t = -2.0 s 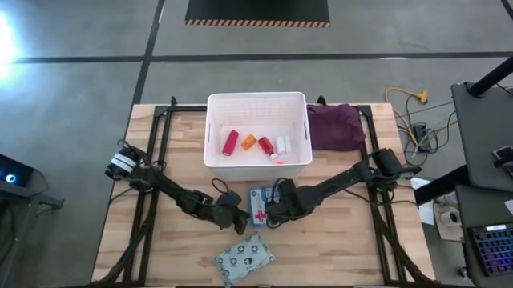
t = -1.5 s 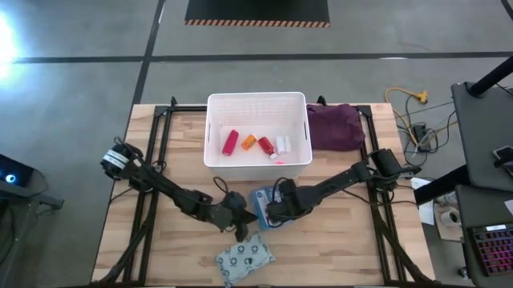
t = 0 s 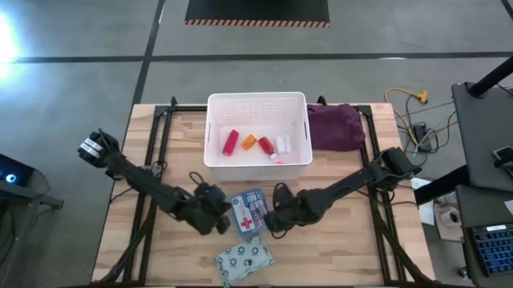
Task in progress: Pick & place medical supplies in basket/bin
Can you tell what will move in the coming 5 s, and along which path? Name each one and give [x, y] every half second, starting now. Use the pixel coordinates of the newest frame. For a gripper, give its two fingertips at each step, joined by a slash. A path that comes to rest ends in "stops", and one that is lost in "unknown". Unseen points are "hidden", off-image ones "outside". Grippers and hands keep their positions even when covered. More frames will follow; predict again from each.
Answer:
blue first aid kit: [250, 212] [250, 212] [250, 212] [249, 211] [248, 210] [254, 208] [257, 210] [259, 206] stops
robot's left gripper: [232, 206]/[232, 206] [228, 218]/[228, 218] [227, 219]/[227, 219] [235, 223]/[235, 223] [229, 214]/[229, 214] [237, 208]/[237, 208] [241, 210]/[241, 210] [229, 208]/[229, 208] [231, 207]/[231, 207] [237, 207]/[237, 207] [235, 203]/[235, 203]
robot's right gripper: [278, 209]/[280, 208] [254, 215]/[255, 215] [253, 217]/[253, 217] [252, 215]/[252, 215] [253, 214]/[253, 214] [254, 215]/[254, 215] [256, 216]/[256, 216] [253, 203]/[254, 203] [272, 209]/[278, 206] [287, 211]/[291, 210] [286, 209]/[290, 207]

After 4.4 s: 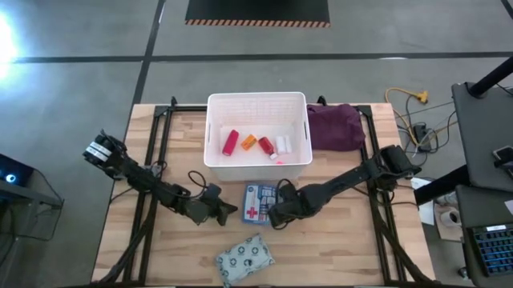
blue first aid kit: [261, 204] [261, 204] [260, 205] [261, 205] [264, 206] [272, 207] stops
robot's left gripper: [238, 208]/[238, 208] [238, 204]/[238, 204] [232, 202]/[232, 202] [234, 202]/[234, 202] [235, 203]/[235, 203] [250, 210]/[250, 210] [249, 209]/[250, 210] [247, 209]/[248, 210] [244, 209]/[245, 210] [243, 210]/[245, 211] [247, 211]/[249, 213]
robot's right gripper: [285, 213]/[289, 211] [282, 209]/[286, 207] [272, 205]/[276, 203] [274, 211]/[277, 210] [277, 206]/[281, 204] [281, 208]/[286, 205] [278, 206]/[285, 202] [289, 199]/[290, 199] [282, 205]/[282, 205] [286, 207]/[286, 207] [299, 200]/[299, 199]

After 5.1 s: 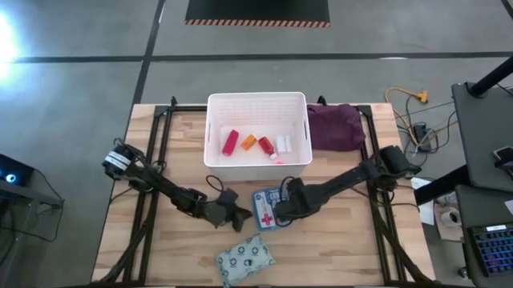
blue first aid kit: [272, 208] [269, 209] [263, 210] [258, 202] [256, 198] [258, 195] [259, 195] [261, 195] [262, 197] stops
robot's right gripper: [299, 202]/[299, 202] [293, 212]/[294, 212] [284, 211]/[285, 211] [266, 201]/[266, 201] [264, 196]/[264, 196] [262, 198]/[264, 197] [267, 196]/[277, 188] [289, 207]/[300, 202] [281, 199]/[289, 196] [278, 201]/[286, 192] [286, 198]/[292, 192]

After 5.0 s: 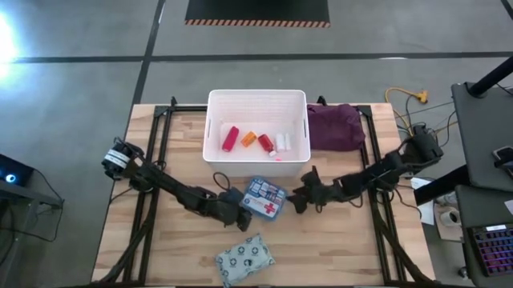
blue first aid kit: [264, 198] [263, 198] [254, 202] [246, 205] [241, 199] [239, 200] [238, 200] [238, 200] [240, 201] [245, 203] [251, 203]
robot's left gripper: [250, 212]/[252, 213] [251, 205]/[253, 206] [236, 211]/[238, 212] [232, 213]/[234, 214] [224, 205]/[226, 206] [222, 200]/[223, 201] [211, 194]/[213, 195] [213, 193]/[214, 193] [217, 193]/[218, 193] [230, 191]/[230, 191] [239, 198]/[239, 198]
robot's right gripper: [286, 198]/[292, 192] [283, 188]/[288, 184] [281, 197]/[285, 192] [265, 207]/[272, 204] [265, 200]/[272, 195] [266, 198]/[274, 194] [261, 201]/[268, 197] [254, 206]/[255, 206] [256, 209]/[256, 209] [262, 211]/[262, 211] [266, 206]/[266, 206]

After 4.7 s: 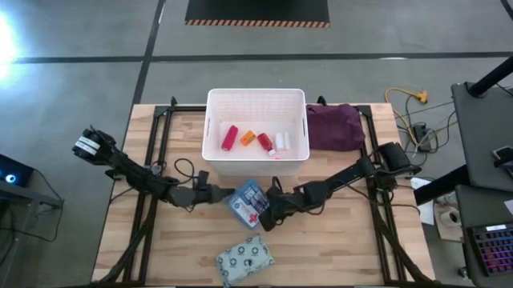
blue first aid kit: [248, 204] [252, 202] [254, 200] [246, 203] [235, 206] [234, 206] [234, 206] [238, 207] [243, 208] stops
robot's left gripper: [234, 192]/[234, 192] [241, 197]/[241, 197] [241, 196]/[242, 197] [247, 194]/[251, 197] [214, 185]/[222, 190] [207, 193]/[212, 192] [207, 195]/[213, 194] [218, 199]/[223, 198] [228, 196]/[233, 196] stops
robot's right gripper: [263, 212]/[263, 212] [265, 206]/[265, 206] [263, 205]/[264, 204] [262, 206]/[265, 203] [261, 206]/[264, 204] [251, 209]/[253, 206] [250, 214]/[251, 212] [254, 217]/[256, 215] [259, 222]/[260, 220] [260, 225]/[262, 223] [261, 226]/[262, 224]

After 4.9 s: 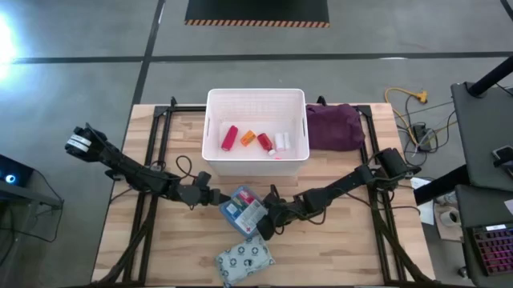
blue first aid kit: [244, 211] [246, 212] [248, 212] [248, 211] [240, 198] [234, 140] [256, 128] [255, 143] [248, 146] stops
robot's left gripper: [226, 198]/[231, 198] [226, 198]/[232, 199] [234, 201]/[239, 203] [240, 207]/[243, 210] [231, 195]/[233, 197] [221, 138]/[225, 145] [244, 125]/[247, 128] [241, 120]/[244, 118] [204, 127]/[197, 131] [204, 184]/[200, 191] [200, 228]/[199, 236]
robot's right gripper: [261, 226]/[262, 224] [261, 226]/[263, 225] [262, 227]/[263, 225] [266, 226]/[267, 224] [266, 211]/[268, 209] [280, 194]/[281, 192] [279, 194]/[281, 192] [280, 198]/[282, 196] [280, 194]/[282, 192] [277, 208]/[278, 205] [275, 232]/[276, 230]

